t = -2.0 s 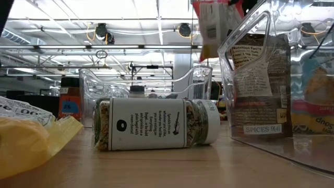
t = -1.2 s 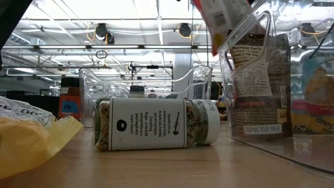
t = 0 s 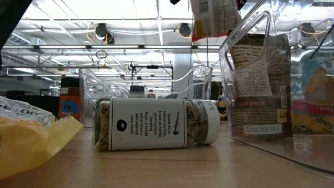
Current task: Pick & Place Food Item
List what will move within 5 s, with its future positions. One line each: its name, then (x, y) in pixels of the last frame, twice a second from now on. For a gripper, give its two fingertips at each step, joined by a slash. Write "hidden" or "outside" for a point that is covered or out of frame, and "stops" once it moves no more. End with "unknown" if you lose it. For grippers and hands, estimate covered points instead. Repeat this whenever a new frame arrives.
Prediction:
red and white snack pouch: (214, 9) (217, 5) (187, 9) (132, 12) (103, 26) (93, 48) (84, 62) (77, 75) (74, 87) (71, 97) (69, 99)
robot's left gripper: outside outside outside outside (97, 8)/(97, 8) (92, 38)/(92, 38) (88, 60)/(88, 60) (80, 62)/(80, 62) (83, 74)/(83, 74) (76, 86)/(76, 86) (73, 87)/(73, 87)
robot's right gripper: outside outside outside outside outside outside/(208, 7) (191, 9)/(193, 17) (183, 13)/(186, 21) (184, 18)/(187, 25) stops

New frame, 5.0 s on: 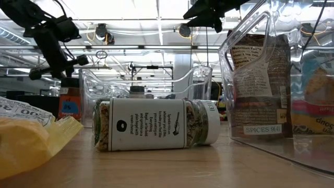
robot's left gripper: (73, 87)/(73, 87) (66, 89)/(68, 89) (62, 90)/(67, 89) (60, 89)/(68, 87) (64, 73)/(72, 71) (93, 43)/(96, 36) (108, 20)/(109, 10) (116, 20)/(117, 9) (118, 22)/(119, 11) stops

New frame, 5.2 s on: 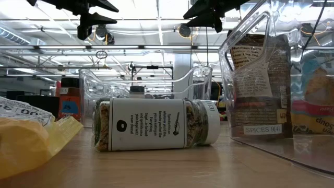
robot's left gripper: (117, 22)/(119, 12) (114, 32)/(113, 25) (115, 31)/(114, 25) outside outside (146, 0)/outside (141, 25)/(144, 11) (143, 47)/(146, 41) (141, 65)/(145, 59) (141, 79)/(144, 75) (140, 85)/(143, 83)
robot's right gripper: (184, 18)/(187, 25) (184, 18)/(187, 25) (184, 18)/(187, 25) (184, 18)/(187, 25) (184, 18)/(187, 24) (184, 18)/(187, 24) (191, 8)/(193, 15) (194, 11)/(197, 18) (196, 16)/(199, 21) (197, 19)/(200, 24) (198, 20)/(201, 25)

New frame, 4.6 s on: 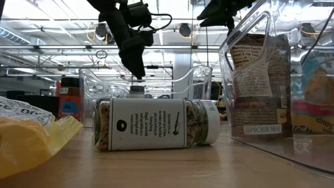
spice bottle with purple label: (137, 104) (137, 104) (137, 104) (137, 101) (137, 98) (142, 76) (149, 44) (163, 26) (170, 16) (177, 12) (181, 10)
robot's left gripper: (141, 80)/(144, 77) (140, 87)/(142, 86) (139, 91)/(141, 90) (138, 91)/(140, 91) (138, 91)/(140, 90) (144, 60)/(146, 56) (149, 33)/(150, 26) (160, 15)/(161, 5) (167, 5)/outside (170, 2)/outside outside
robot's right gripper: (197, 19)/(200, 25) (198, 20)/(201, 25) (199, 22)/(201, 27) (199, 22)/(201, 27) (199, 22)/(201, 27) (199, 21)/(202, 27) (197, 11)/(199, 19) (185, 8)/(186, 26) (169, 9)/(170, 30) outside/(161, 22) (160, 4)/(161, 22)

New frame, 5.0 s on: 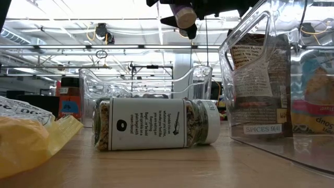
spice bottle with purple label: (181, 10) (182, 10) (182, 10) (189, 5) (198, 1) hidden hidden hidden hidden hidden hidden
robot's left gripper: outside outside (174, 0)/outside (165, 1)/outside outside outside outside outside outside outside outside
robot's right gripper: (160, 4)/(161, 22) (160, 6)/(161, 19) (160, 7)/(161, 19) (165, 6)/(166, 17) outside outside outside outside outside outside outside

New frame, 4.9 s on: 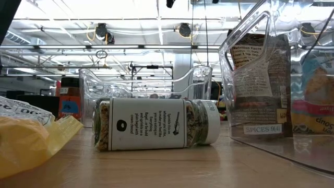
robot's left gripper: outside (188, 6)/outside (186, 9)/outside (185, 10)/outside (185, 8)/outside (185, 7)/outside (186, 7)/outside outside outside outside outside

